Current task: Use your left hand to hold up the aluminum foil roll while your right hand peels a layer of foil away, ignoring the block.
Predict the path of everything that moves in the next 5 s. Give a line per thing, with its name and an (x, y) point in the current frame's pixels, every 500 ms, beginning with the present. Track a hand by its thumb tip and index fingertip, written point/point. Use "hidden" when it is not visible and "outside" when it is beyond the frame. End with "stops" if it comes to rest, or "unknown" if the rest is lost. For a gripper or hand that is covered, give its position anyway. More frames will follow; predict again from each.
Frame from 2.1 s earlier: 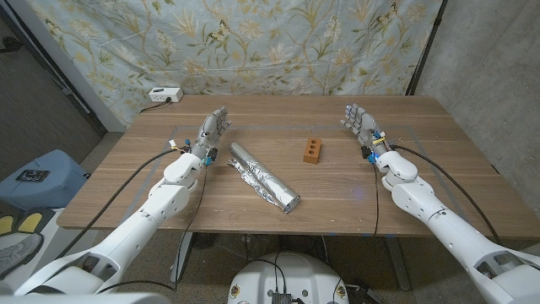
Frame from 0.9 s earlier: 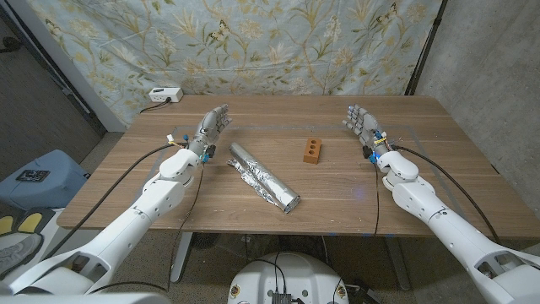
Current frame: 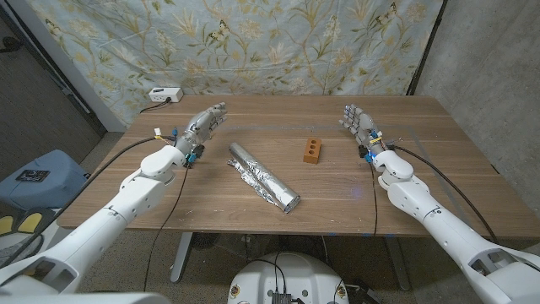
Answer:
left robot hand: (226, 117)/(224, 104) (231, 116)/(231, 103) (236, 115)/(238, 102) (240, 119)/(242, 105) (239, 128)/(244, 111) (236, 136)/(243, 117) (234, 142)/(243, 121) (234, 145)/(245, 124) (233, 148)/(247, 126) (234, 152)/(250, 130) (235, 155)/(252, 133)

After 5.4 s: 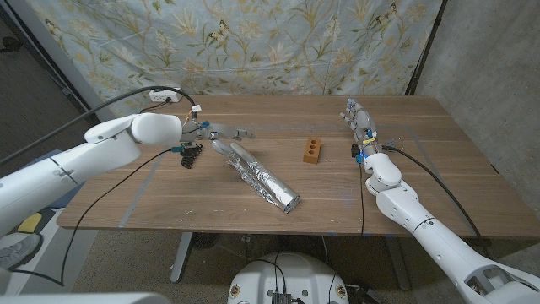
left robot hand: (235, 158)/(254, 136) (239, 160)/(259, 140) (240, 162)/(263, 144) (241, 163)/(265, 147) (243, 165)/(267, 149) (245, 168)/(270, 153) (247, 171)/(272, 157) (247, 174)/(272, 160) (248, 176)/(270, 164) stops
right robot hand: (340, 114)/(351, 100) (342, 115)/(353, 101) (344, 116)/(354, 101) (344, 117)/(354, 102) (344, 118)/(354, 103) (346, 119)/(355, 104) (346, 121)/(356, 106) (346, 123)/(355, 108) (346, 125)/(354, 110) (345, 127)/(353, 112) (345, 129)/(354, 114)

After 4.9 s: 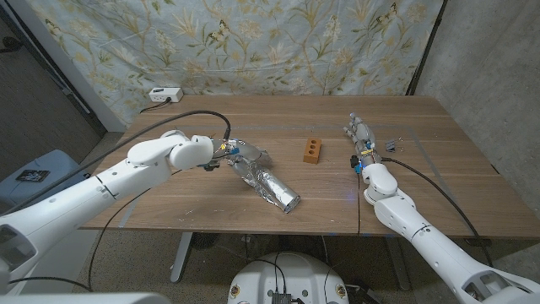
aluminum foil roll: (264, 177) (266, 177) (267, 178) (267, 178) (267, 178) (266, 179) (265, 179) (264, 175) (264, 171) (264, 167) (267, 163)
left robot hand: (249, 177)/(268, 166) (254, 178)/(274, 169) (256, 180)/(274, 171) (256, 180)/(272, 171) (255, 181)/(271, 172) (255, 182)/(271, 173) (255, 181)/(271, 173) (255, 177)/(270, 168) (255, 173)/(271, 165) (256, 169)/(271, 160) (258, 165)/(273, 156)

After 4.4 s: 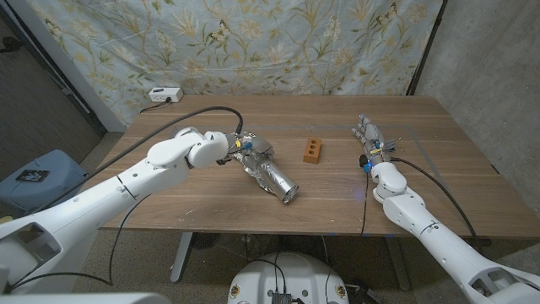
aluminum foil roll: (264, 168) (266, 164) (270, 159) (274, 155) (277, 152) (278, 149) (279, 146) (281, 143) (283, 140) (286, 137) (289, 133)
left robot hand: (256, 170)/(271, 161) (257, 166)/(273, 157) (261, 162)/(276, 153) (264, 158)/(279, 149) (265, 155)/(279, 146) (266, 151)/(279, 143) (269, 148)/(281, 139) (273, 144)/(283, 136) (276, 140)/(286, 132) (279, 138)/(287, 129) (283, 136)/(289, 126)
right robot hand: (353, 129)/(361, 115) (354, 128)/(363, 114) (356, 127)/(365, 112) (359, 125)/(367, 110) (359, 123)/(368, 107) (361, 122)/(369, 106) stops

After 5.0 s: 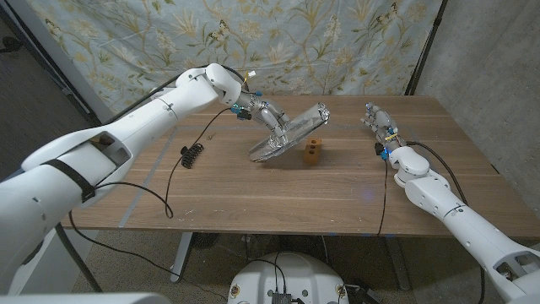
aluminum foil roll: (289, 133) (289, 131) (289, 127) (289, 126) (290, 122) (291, 119) (292, 117) (292, 116) (294, 113) (296, 114) (299, 115)
left robot hand: (283, 136)/(289, 126) (283, 134)/(289, 124) (283, 132)/(289, 122) (284, 129)/(288, 119) (286, 126)/(288, 116) (290, 122)/(290, 112) (293, 118)/(291, 110) (296, 116)/(292, 110) (298, 113)/(294, 110) (300, 112)/(296, 112) (302, 112)/(298, 114)

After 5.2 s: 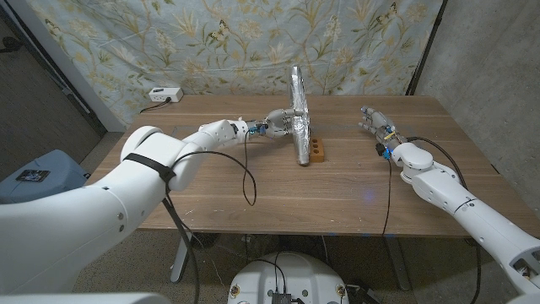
aluminum foil roll: (300, 116) (301, 117) (304, 117) (307, 120) (306, 121) (306, 122) (307, 122) (306, 124) (305, 127) stops
left robot hand: (302, 112)/(299, 115) (303, 112)/(300, 117) (305, 112)/(302, 117) (307, 114)/(304, 119) (307, 115)/(305, 121) (307, 116)/(305, 122) (307, 115)/(305, 122) (307, 116)/(304, 123) (306, 118)/(304, 125) stops
right robot hand: (359, 124)/(363, 108) (358, 125)/(362, 109) (357, 127)/(360, 111) (355, 127)/(357, 111) (353, 128)/(354, 112) (353, 128)/(352, 111) (353, 128)/(349, 111) (350, 127)/(344, 111) (347, 125)/(339, 111) (345, 125)/(336, 111) (343, 123)/(332, 111)

